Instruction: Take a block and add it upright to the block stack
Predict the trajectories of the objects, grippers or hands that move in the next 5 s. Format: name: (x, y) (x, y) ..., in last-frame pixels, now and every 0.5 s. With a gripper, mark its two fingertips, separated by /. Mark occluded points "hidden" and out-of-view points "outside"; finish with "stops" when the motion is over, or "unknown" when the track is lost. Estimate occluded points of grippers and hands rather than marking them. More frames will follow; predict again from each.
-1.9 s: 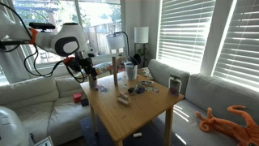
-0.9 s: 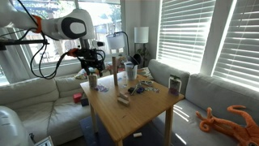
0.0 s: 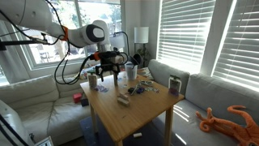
gripper: (117, 79)/(104, 81) (107, 79)/(92, 82) (112, 87)/(97, 93) (115, 90)/(101, 97) (115, 92)/(101, 98) (117, 91)/(105, 97) (118, 96)/(108, 101) (120, 93)/(111, 99) (121, 94)/(113, 100) (122, 95)/(114, 101) (122, 96)/(116, 102)

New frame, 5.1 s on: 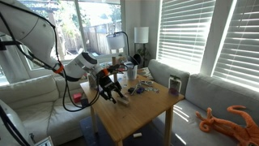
rectangular wooden block: (123, 102) (118, 95) (113, 89) (109, 82) (108, 72) (107, 61) (108, 57) (108, 54) (109, 45) (109, 40) (109, 39)
gripper: (122, 96)/(116, 102) (122, 98)/(118, 102) (117, 96)/(114, 98) (109, 78)/(105, 80) (109, 78)/(105, 80) (109, 58)/(105, 59) (111, 52)/(107, 53) (111, 51)/(107, 52) (111, 43)/(108, 43) (112, 36)/(109, 36) (112, 34)/(109, 34)

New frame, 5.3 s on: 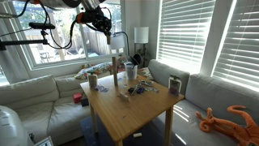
rectangular wooden block: (108, 39) (110, 41) (112, 44) (113, 46) (112, 47) (112, 47) (113, 47) (113, 47) (113, 50) stops
gripper: (111, 35)/(107, 35) (112, 35)/(109, 36) (114, 40)/(110, 40) (115, 43)/(111, 42) (113, 43)/(110, 43) (115, 45)/(112, 45) (115, 44)/(112, 44) (115, 44)/(112, 44) (115, 46)/(111, 46) stops

